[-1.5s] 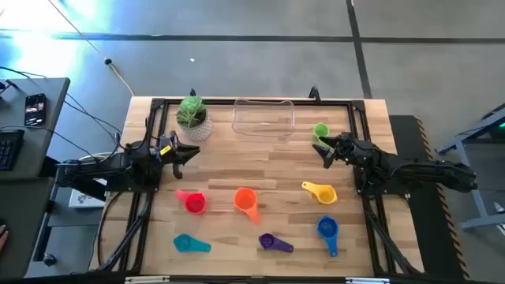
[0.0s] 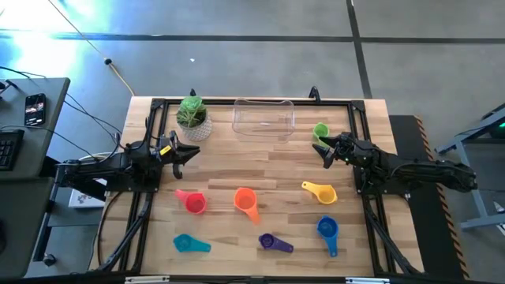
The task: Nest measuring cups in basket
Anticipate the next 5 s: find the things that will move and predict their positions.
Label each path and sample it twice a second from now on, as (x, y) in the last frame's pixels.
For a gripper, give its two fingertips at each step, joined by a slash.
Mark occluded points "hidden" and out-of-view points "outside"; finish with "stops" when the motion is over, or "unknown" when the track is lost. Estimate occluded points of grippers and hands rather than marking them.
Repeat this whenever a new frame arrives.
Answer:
robot's left gripper: (200, 149)/(200, 151) (200, 149)/(200, 151) (200, 149)/(200, 151) (200, 149)/(200, 151) (200, 148)/(200, 149) (199, 147)/(200, 148) (193, 139)/(192, 140) (194, 142)/(195, 143) (197, 156)/(197, 157) (195, 176)/(195, 177) (195, 190)/(195, 191)
robot's right gripper: (313, 145)/(319, 138) (313, 145)/(319, 138) (313, 145)/(319, 138) (313, 145)/(319, 138) (313, 145)/(319, 138) (313, 145)/(319, 138) (314, 141)/(319, 137) (317, 132)/(322, 128) (324, 119)/(331, 113) (329, 115)/(336, 110) (327, 118)/(335, 112)

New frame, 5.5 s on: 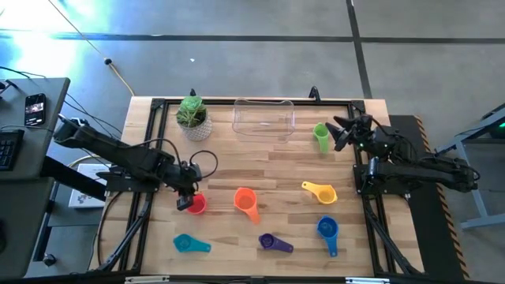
red measuring cup: (193, 202) (193, 202) (193, 202) (194, 203) (199, 203) (206, 201) (211, 190) (208, 175) (208, 164) stops
robot's left gripper: (195, 193)/(196, 195) (194, 190)/(195, 195) (194, 190)/(195, 196) (194, 191)/(196, 196) (200, 195)/(200, 195) (207, 193)/(207, 193) (212, 182)/(212, 182) (207, 162)/(207, 162) (206, 155)/(206, 155) stops
robot's right gripper: (325, 124)/(333, 118) (324, 126)/(331, 120) (324, 127)/(331, 120) (324, 127)/(331, 120) (324, 127)/(331, 121) (323, 124)/(326, 118) (315, 125)/(316, 116) (289, 138)/(296, 131) (263, 162)/(271, 155) (252, 183)/(260, 174) (251, 193)/(259, 184)

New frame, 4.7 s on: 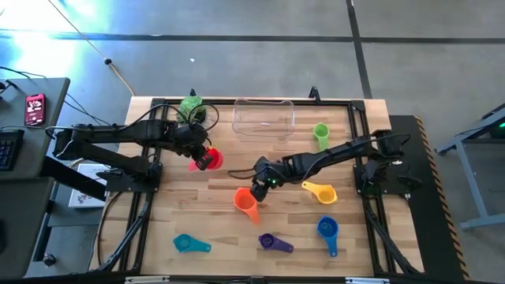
orange measuring cup: (247, 204) (248, 203) (249, 203) (251, 194) (248, 181) (251, 178) stops
robot's right gripper: (252, 189)/(259, 180) (251, 193)/(259, 184) (252, 193)/(258, 186) (254, 187)/(254, 187) (255, 175)/(255, 175) (261, 169)/(262, 169) (262, 170)/(263, 170) (259, 168)/(263, 168) (261, 158)/(264, 158) (267, 165)/(271, 164) (268, 179)/(272, 178)

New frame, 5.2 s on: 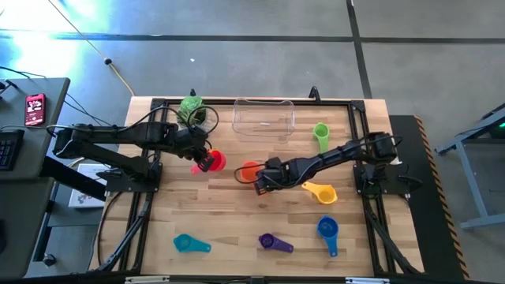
red measuring cup: (211, 163) (212, 163) (213, 163) (220, 163) (235, 165) (242, 168) (243, 171) (243, 173) stops
robot's left gripper: (209, 155)/(209, 155) (210, 154)/(210, 154) (211, 155)/(211, 155) (215, 157)/(215, 157) (230, 159)/(230, 159) (239, 166)/(239, 166) (236, 170)/(237, 170) (236, 169)/(236, 169) (237, 170)/(238, 170) stops
robot's right gripper: (267, 183)/(271, 182) (258, 185)/(261, 184) (252, 185)/(256, 184) (271, 161)/(275, 160) (284, 140)/(287, 138) (290, 139)/(293, 137) stops

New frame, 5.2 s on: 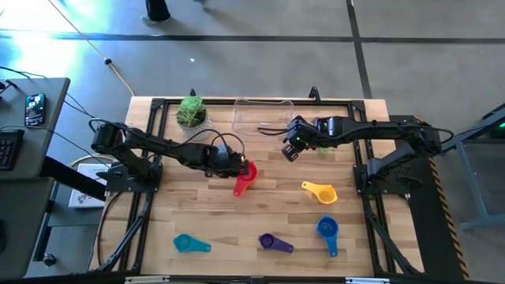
robot's left gripper: (237, 173)/(239, 173) (236, 174)/(239, 174) (230, 184)/(233, 185) (230, 184)/(232, 185) (236, 188)/(238, 189) (238, 189)/(240, 190) (237, 183)/(239, 184) (227, 171)/(229, 173) (224, 169)/(224, 171) (224, 169)/(225, 171) (224, 165)/(226, 167)
robot's right gripper: (292, 141)/(295, 138) (292, 141)/(295, 138) (293, 141)/(296, 139) (292, 142)/(296, 139) (292, 142)/(296, 139) (294, 143)/(297, 141) (295, 156)/(299, 154) (301, 177)/(305, 176) (312, 207)/(316, 205) (319, 224)/(325, 222) (319, 230)/(324, 227)

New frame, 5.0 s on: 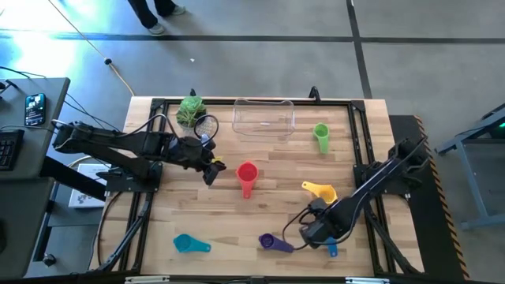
blue measuring cup: (328, 234) (328, 234) (328, 236) (322, 232) (301, 209) (277, 178) (252, 154) (241, 147) (249, 167) (251, 171) (251, 174)
robot's left gripper: (224, 165)/(226, 167) (224, 164)/(226, 166) (224, 164)/(225, 166) (218, 165)/(219, 167) (217, 166)/(218, 168) (215, 169)/(216, 171) (214, 166)/(215, 168) (213, 156)/(214, 158) stops
robot's right gripper: (319, 230)/(324, 227) (320, 236)/(325, 232) (321, 237)/(322, 236) (315, 231)/(315, 231) (292, 205)/(292, 205) (272, 172)/(272, 172) (249, 149)/(249, 149) (238, 147)/(238, 147) (245, 168)/(245, 168) (247, 172)/(247, 172) (247, 175)/(247, 175)

